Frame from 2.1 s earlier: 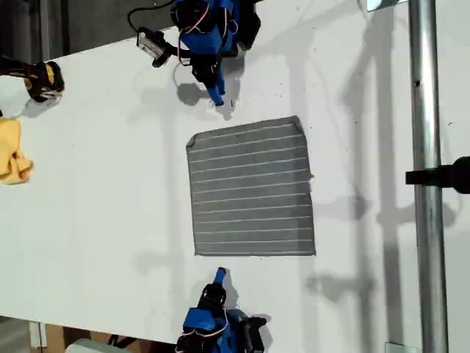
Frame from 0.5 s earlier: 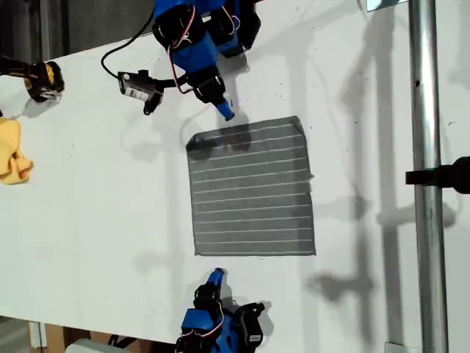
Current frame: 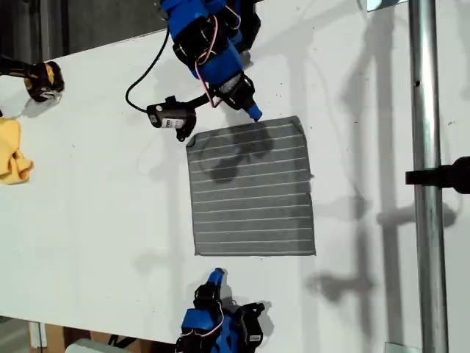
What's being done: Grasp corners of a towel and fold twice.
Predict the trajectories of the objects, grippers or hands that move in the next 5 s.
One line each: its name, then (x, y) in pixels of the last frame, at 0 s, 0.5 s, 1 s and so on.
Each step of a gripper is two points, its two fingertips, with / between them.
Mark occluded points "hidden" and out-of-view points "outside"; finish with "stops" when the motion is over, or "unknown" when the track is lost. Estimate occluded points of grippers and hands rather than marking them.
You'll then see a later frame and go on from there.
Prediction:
robot's left gripper: (220, 267)/(220, 267) (220, 267)/(220, 267) (220, 267)/(220, 267) (220, 267)/(220, 267) (220, 267)/(220, 267) (220, 267)/(220, 267) (220, 267)/(220, 267) (220, 267)/(220, 267) (214, 270)/(214, 270) (217, 258)/(217, 259) (244, 240)/(244, 240)
robot's right gripper: (251, 116)/(251, 116) (255, 119)/(267, 130) (257, 116)/(277, 133) (267, 114)/(288, 133) (275, 112)/(293, 131) (277, 118)/(291, 135) (280, 122)/(292, 136) (281, 125)/(282, 126) (281, 126)/(281, 126) stops

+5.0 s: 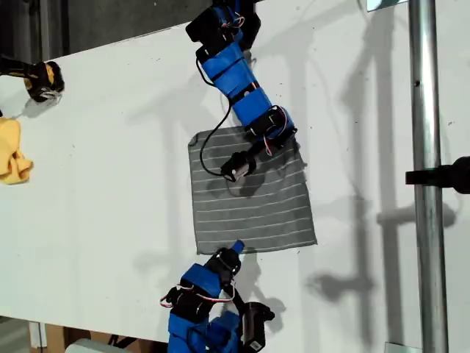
gray striped towel: (250, 190) (250, 190) (250, 190) (249, 190) (249, 190) (248, 190) (247, 191) (249, 192) (242, 191) (229, 191) (213, 192)
robot's left gripper: (244, 240)/(244, 240) (271, 245)/(270, 245) (277, 247)/(254, 252) (281, 245)/(258, 254) (294, 241)/(273, 252) (297, 241)/(285, 249) (298, 240)/(297, 241) (294, 243)/(294, 243) (272, 241)/(271, 241) (236, 231)/(235, 231) (201, 230)/(201, 230)
robot's right gripper: (278, 128)/(278, 128) (278, 128)/(278, 128) (278, 128)/(278, 128) (278, 128)/(278, 128) (278, 128)/(278, 128) (278, 128)/(278, 128) (278, 129)/(278, 129) (279, 131)/(280, 132) (271, 135)/(271, 135) (224, 141)/(224, 141) (190, 138)/(190, 138)

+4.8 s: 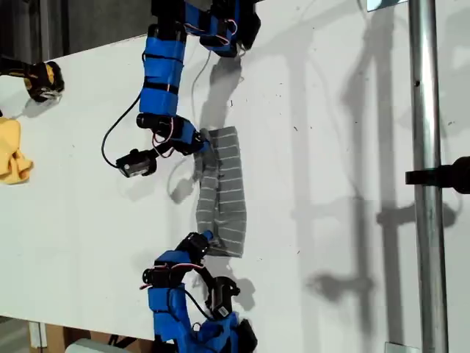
gray striped towel: (220, 192) (202, 193) (193, 192) (200, 192) (206, 191) stops
robot's left gripper: (212, 229)/(212, 229) (187, 233)/(187, 234) (178, 238)/(177, 238) (189, 244)/(189, 244) (206, 246)/(206, 247) (219, 248)/(219, 248) (218, 252)/(213, 261) (201, 265)/(195, 285) (202, 267)/(200, 276) (216, 257)/(214, 262) (218, 255)/(216, 260)
robot's right gripper: (200, 140)/(200, 140) (175, 139)/(175, 139) (163, 138)/(163, 138) (184, 139)/(184, 139) (206, 133)/(206, 133) (215, 130)/(215, 130) (208, 124)/(212, 130) (184, 121)/(195, 146) (181, 91)/(177, 116) (212, 90)/(204, 108) (206, 97)/(198, 122)

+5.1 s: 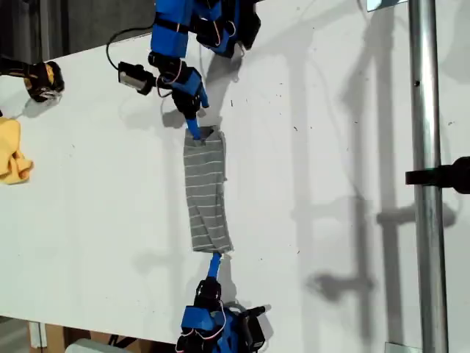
gray striped towel: (207, 190) (207, 190) (208, 176) (212, 155) (209, 147) (202, 151) (206, 162) (210, 173) (214, 183) stops
robot's right gripper: (203, 105)/(197, 130) (201, 128)/(198, 152) (202, 132)/(202, 135) (203, 107)/(203, 107) (209, 89)/(209, 90) (185, 117)/(184, 118) (193, 152)/(193, 152) (210, 179)/(210, 180) (203, 196)/(205, 217) (179, 195)/(183, 217) (193, 114)/(193, 116)

